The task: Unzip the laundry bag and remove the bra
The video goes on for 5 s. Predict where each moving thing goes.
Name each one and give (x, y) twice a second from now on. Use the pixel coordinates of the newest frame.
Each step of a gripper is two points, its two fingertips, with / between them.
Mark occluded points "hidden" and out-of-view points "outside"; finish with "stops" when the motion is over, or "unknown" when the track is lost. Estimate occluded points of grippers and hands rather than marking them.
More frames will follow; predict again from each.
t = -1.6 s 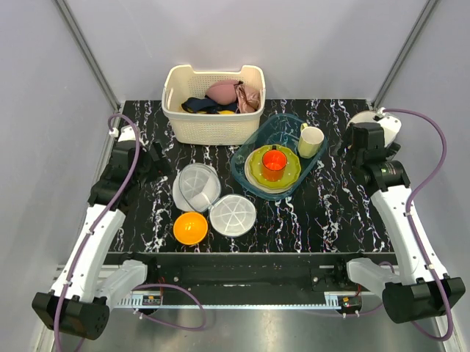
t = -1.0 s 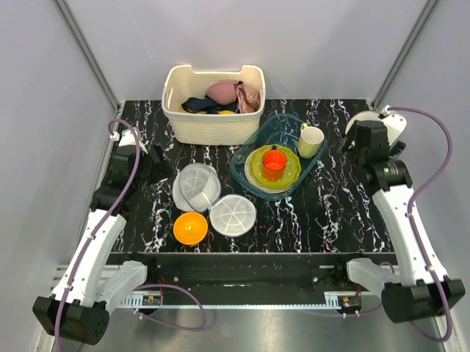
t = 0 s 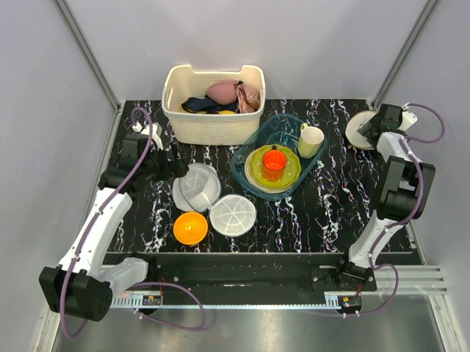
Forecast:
white mesh laundry bag: (366, 131) (366, 130) (366, 129) (365, 129) (366, 131) (372, 153) (350, 175) (330, 194) stops
robot's left gripper: (163, 172)/(187, 168) (165, 173)/(188, 170) (165, 174)/(189, 171) (167, 174)/(190, 172) (168, 175)/(191, 172) (180, 173)/(202, 172) (212, 183)/(233, 183) (220, 184)/(241, 185) (226, 188)/(247, 190) (229, 190)/(250, 191) (237, 188)/(256, 189)
robot's right gripper: (368, 135)/(384, 151) (373, 140)/(373, 140) (376, 143)/(379, 146) (366, 132)/(380, 150) (369, 137)/(369, 137) (380, 140)/(380, 140) (347, 179)/(347, 180) (347, 170)/(355, 183) (323, 187)/(337, 200) (326, 195)/(335, 205) (334, 196)/(334, 196)

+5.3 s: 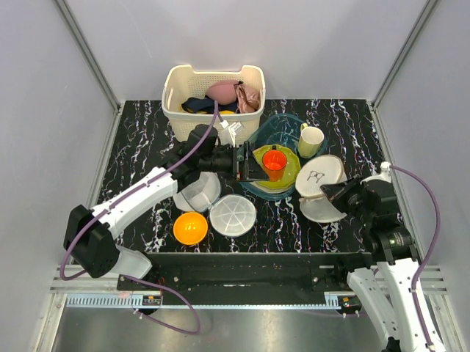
white mesh laundry bag: (322, 189) (305, 183) (301, 180) (294, 181) (287, 184) (284, 184) (282, 184) (280, 184) (278, 184) (280, 182) (280, 179)
robot's left gripper: (254, 180)/(269, 178) (261, 185)/(274, 181) (269, 197)/(280, 189) (279, 190)/(283, 185) (272, 188)/(272, 188) (269, 189)/(269, 189) (268, 190)/(268, 190) (267, 190)/(267, 190) (267, 190)/(267, 190) (265, 189)/(265, 189) (268, 183)/(268, 183)
robot's right gripper: (323, 187)/(323, 187) (305, 180)/(305, 180) (305, 180)/(305, 180) (303, 183)/(303, 183) (306, 186)/(319, 192) (306, 193)/(316, 196) (276, 200)/(289, 200) (268, 207)/(278, 206) (273, 203)/(273, 203) (298, 202)/(298, 202) (315, 195)/(315, 195)

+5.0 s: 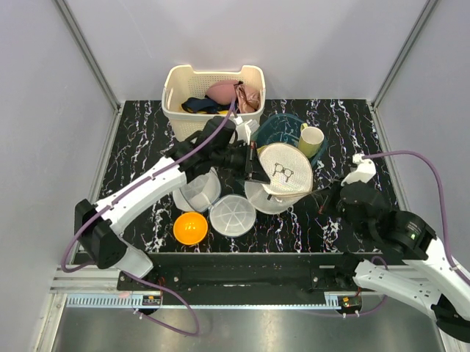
robot's left gripper: (269, 181)/(269, 181) (273, 171)/(280, 170) (241, 176)/(262, 171) (247, 194)/(264, 184) (263, 182)/(263, 182) (268, 165)/(268, 165) (249, 165)/(269, 157) (247, 185)/(264, 174) (264, 176)/(264, 176) (266, 164)/(266, 164) (256, 161)/(274, 151)
robot's right gripper: (315, 192)/(315, 192) (289, 194)/(289, 194) (286, 192)/(286, 192) (281, 191)/(281, 191) (285, 191)/(285, 191) (302, 191)/(302, 191) (283, 190)/(283, 190) (279, 190)/(279, 190) (284, 190)/(284, 190) (305, 192)/(305, 192) (285, 184)/(285, 184)

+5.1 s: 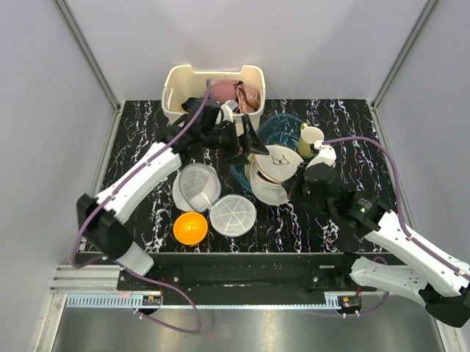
white mesh laundry bag: (275, 175) (275, 175) (278, 174) (282, 172) (266, 179) (267, 180) (270, 174) (279, 173) (274, 176) (272, 185) (272, 186)
robot's left gripper: (250, 162)/(268, 152) (247, 180)/(266, 168) (264, 173)/(264, 173) (268, 156)/(268, 156) (259, 157)/(274, 150) (252, 173)/(272, 163) (266, 167)/(266, 167) (272, 164)/(272, 164) (272, 173)/(272, 173) (270, 180)/(270, 180) (270, 180)/(270, 180)
robot's right gripper: (285, 183)/(285, 183) (283, 182)/(283, 182) (291, 188)/(291, 188) (311, 191)/(311, 191) (297, 182)/(297, 182) (295, 184)/(295, 184) (303, 190)/(303, 190) (318, 188)/(318, 188) (292, 168)/(316, 173) (266, 155)/(291, 162) (269, 158)/(284, 163)

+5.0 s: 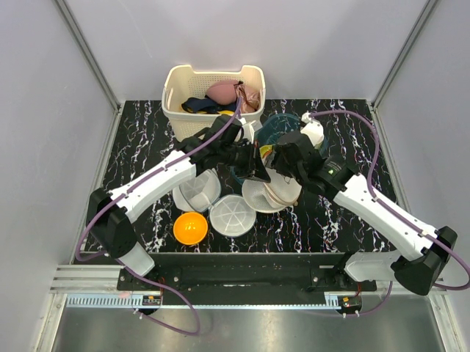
blue lace bra: hidden hidden hidden (270, 179) (271, 181) (270, 180) (272, 181) (272, 180) (275, 168) (265, 138) (228, 64)
robot's left gripper: (270, 180)/(270, 180) (272, 180)/(272, 180) (264, 178)/(279, 178) (256, 170)/(271, 168) (249, 157)/(266, 156) (267, 158)/(280, 163) (265, 173)/(279, 178) (266, 180)/(274, 183) (272, 170)/(272, 170) (259, 115)/(259, 115) (217, 37)/(217, 37)
robot's right gripper: (269, 157)/(284, 163) (274, 158)/(274, 158) (286, 161)/(286, 161) (299, 162)/(299, 162) (314, 159)/(314, 159) (311, 159)/(311, 159) (313, 159)/(313, 159) (314, 160)/(314, 160) (318, 161)/(318, 161) (314, 167)/(314, 167) (318, 173)/(318, 173)

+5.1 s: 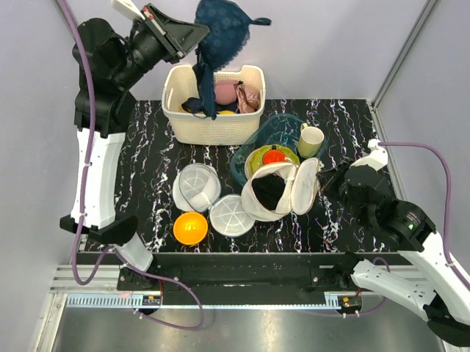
white mesh laundry bag: (279, 190) (283, 197) (289, 204) (290, 204) (313, 208) (330, 211) (325, 209) (325, 210) (325, 211) (323, 209) (318, 202)
blue lace bra: (219, 45) (204, 52) (196, 74) (200, 107) stops
black garment: (268, 191) (275, 202) (288, 209) (289, 209) (310, 211) (325, 212) (321, 212) (321, 212) (321, 213) (317, 207) (308, 190)
robot's left gripper: (206, 26)/(206, 26) (195, 28)/(195, 28) (185, 64)/(192, 56) (221, 99)/(240, 95) (274, 168)/(289, 170) (297, 182)/(312, 187) (321, 205)/(331, 207) (313, 212)/(326, 215) (313, 211)/(329, 216) (318, 210)/(318, 210) (327, 173)/(327, 173)
robot's right gripper: (319, 174)/(319, 174) (320, 176)/(320, 176) (319, 176)/(319, 176) (318, 174)/(318, 174) (342, 181)/(342, 181) (348, 194)/(348, 194) (351, 197)/(351, 197) (352, 199)/(352, 199) stops

